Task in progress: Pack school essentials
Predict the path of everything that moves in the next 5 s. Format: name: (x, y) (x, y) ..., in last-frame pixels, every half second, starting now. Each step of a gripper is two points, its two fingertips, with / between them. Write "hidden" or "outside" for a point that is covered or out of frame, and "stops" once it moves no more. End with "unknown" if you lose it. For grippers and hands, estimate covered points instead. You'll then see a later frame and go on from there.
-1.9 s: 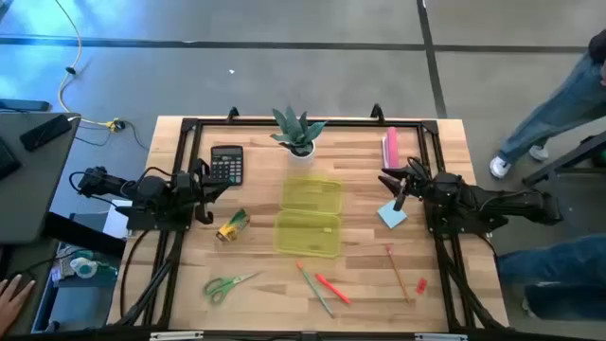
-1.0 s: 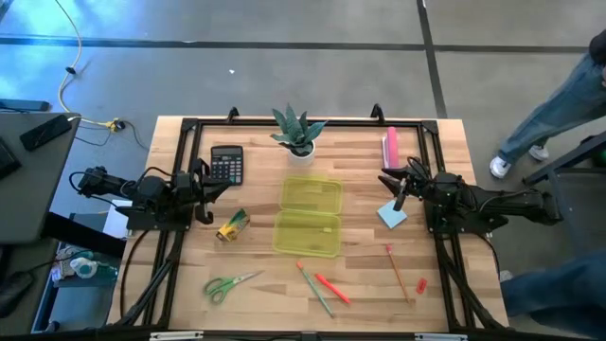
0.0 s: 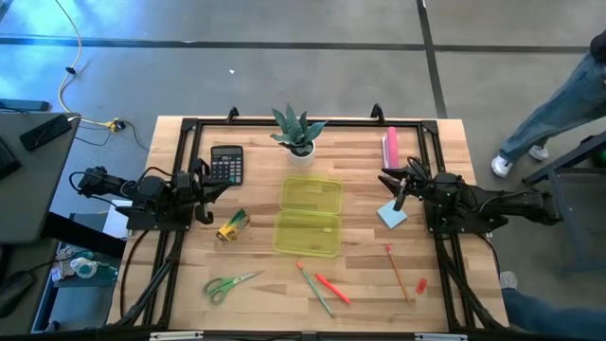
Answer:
robot's right gripper: (378, 176)/(381, 170) (378, 176)/(381, 170) (378, 176)/(381, 170) (378, 176)/(381, 170) (378, 176)/(381, 170) (378, 176)/(381, 170) (378, 176)/(381, 170) (378, 175)/(381, 170) (383, 171)/(385, 166) (368, 190)/(369, 185) (370, 216)/(373, 211)

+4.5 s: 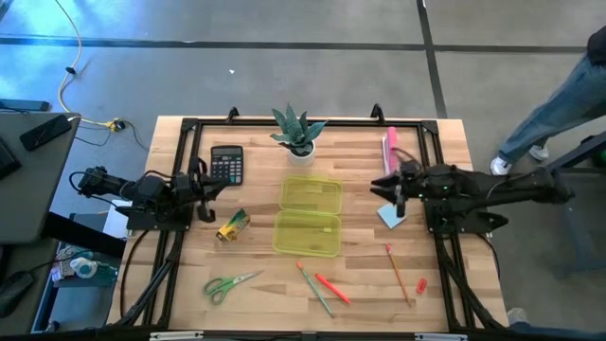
orange pencil: (399, 275) (399, 275) (399, 275) (399, 275) (399, 275) (403, 274) (393, 274) hidden hidden (315, 234) (314, 232)
robot's right gripper: (368, 190)/(369, 185) (370, 216)/(373, 211) (388, 230)/(392, 225) (386, 244)/(395, 236) (384, 250)/(392, 243) (386, 250)/(389, 248) (379, 252)/(380, 251) (332, 238)/(332, 238) (302, 204)/(302, 203) (296, 214)/(296, 214) (296, 219)/(297, 217)

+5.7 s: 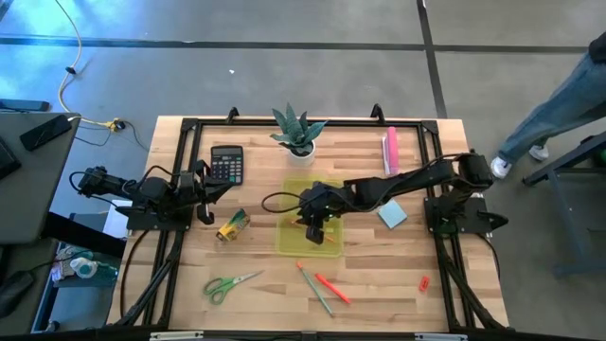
robot's left gripper: (233, 184)/(233, 184) (234, 182)/(235, 190) (234, 183)/(234, 194) (230, 176)/(228, 188) (242, 187)/(243, 199) (232, 232)/(233, 244) (212, 259)/(215, 270) (206, 270)/(210, 281) (208, 274)/(211, 285) (210, 272)/(214, 283) (212, 271)/(216, 282)
robot's right gripper: (298, 220)/(299, 214) (317, 199)/(319, 193) (341, 195)/(343, 190) (354, 183)/(358, 178) stops

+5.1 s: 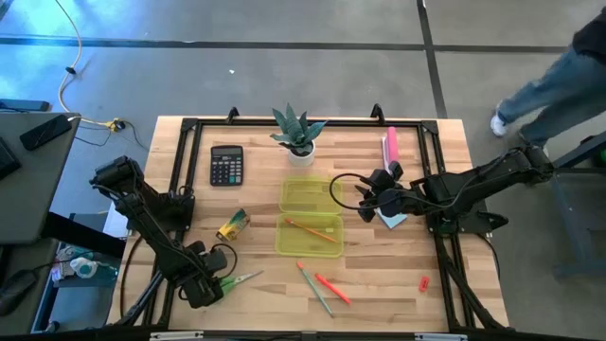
green-handled scissors: (228, 285) (228, 285) (232, 285) (250, 279) (283, 258) (294, 246) (304, 234) (304, 236) stops
robot's left gripper: (212, 271)/(216, 282) (214, 276)/(215, 278) (219, 279)/(220, 280) (238, 278)/(239, 279) (275, 245)/(276, 247) (288, 225)/(289, 226) (289, 228)/(289, 229) (288, 227)/(290, 231) (291, 226)/(292, 231) (274, 220)/(276, 226) (257, 224)/(259, 229)
robot's right gripper: (356, 186)/(359, 181) (356, 186)/(360, 181) (356, 186)/(360, 181) (356, 186)/(360, 181) (356, 186)/(360, 181) (356, 186)/(360, 181) (356, 185)/(360, 181) (356, 185)/(360, 181) (354, 188)/(358, 184) (347, 204)/(349, 198) (337, 223)/(338, 216)

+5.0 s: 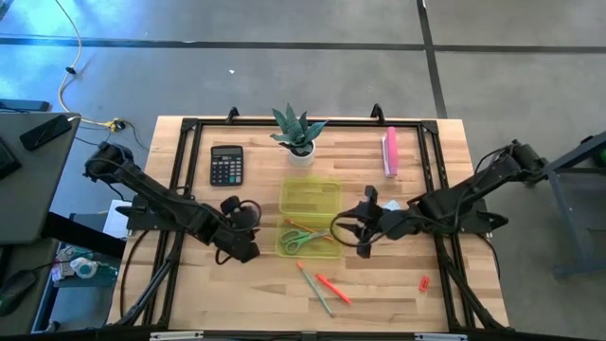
red pen: (332, 289) (332, 289) (332, 289) (332, 289) (332, 289) (332, 289) (332, 289) (332, 289) hidden (319, 247) (316, 234)
robot's right gripper: (337, 223)/(338, 216) (329, 246)/(331, 240) (329, 274)/(331, 268) (329, 281)/(331, 275) (327, 283)/(330, 278) (326, 286)/(329, 281) (327, 287)/(329, 281) (328, 284)/(329, 283) (320, 273)/(320, 272) (309, 238)/(309, 236) (311, 231)/(311, 229)

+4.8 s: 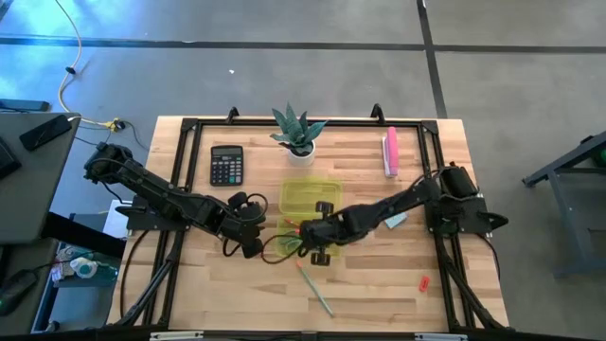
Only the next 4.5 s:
robot's left gripper: (262, 222)/(264, 228) (262, 222)/(264, 228) (263, 221)/(264, 227) (278, 222)/(278, 228) (288, 241)/(284, 253) (297, 248)/(292, 259) (304, 266)/(298, 275) stops
robot's right gripper: (310, 235)/(310, 234) (311, 233)/(312, 225) (315, 222)/(317, 212) (325, 212)/(328, 202) (332, 216)/(335, 206) stops

